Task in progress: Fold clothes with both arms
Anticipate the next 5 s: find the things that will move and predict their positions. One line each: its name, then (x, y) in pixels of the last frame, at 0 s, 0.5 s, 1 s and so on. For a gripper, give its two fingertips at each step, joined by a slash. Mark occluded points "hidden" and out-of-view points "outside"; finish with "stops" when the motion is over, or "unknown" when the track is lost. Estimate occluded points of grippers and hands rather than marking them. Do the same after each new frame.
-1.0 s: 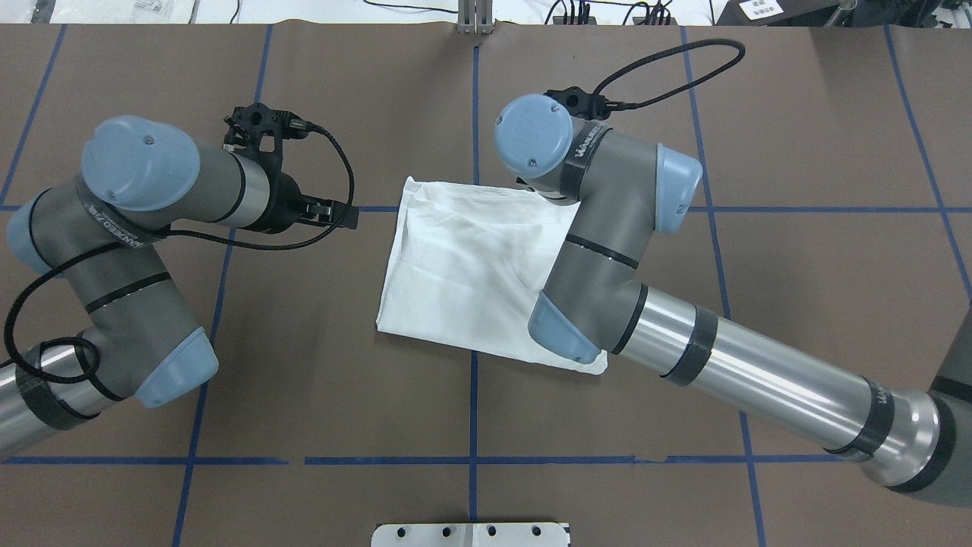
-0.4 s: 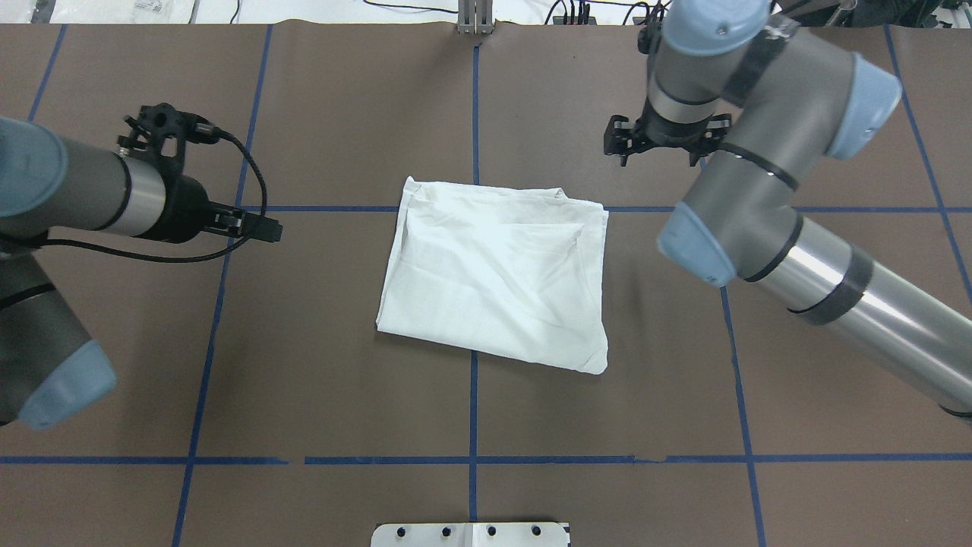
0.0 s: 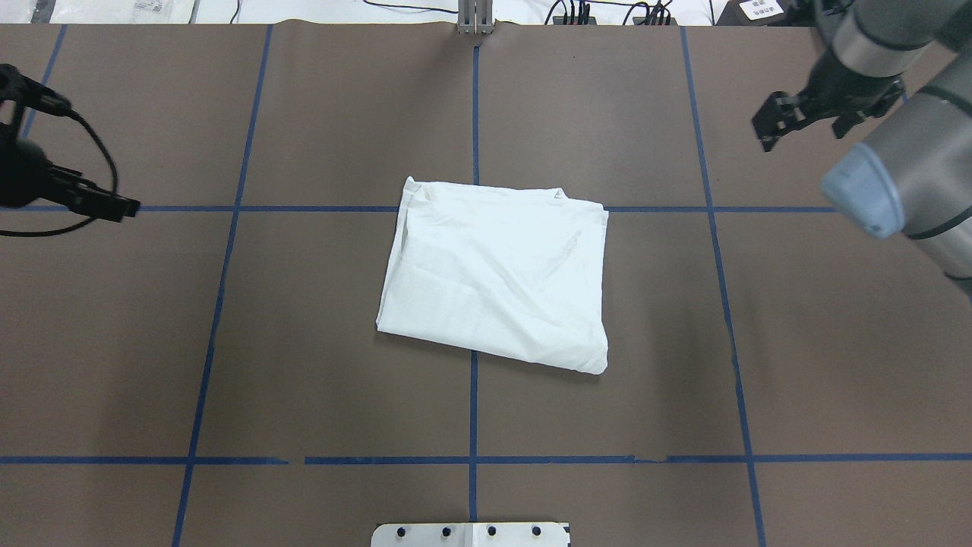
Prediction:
robot's left gripper: (75, 180)/(129, 208) outside outside outside outside outside outside outside stops
robot's right gripper: (775, 147)/(841, 134) outside outside outside outside outside outside outside outside outside outside

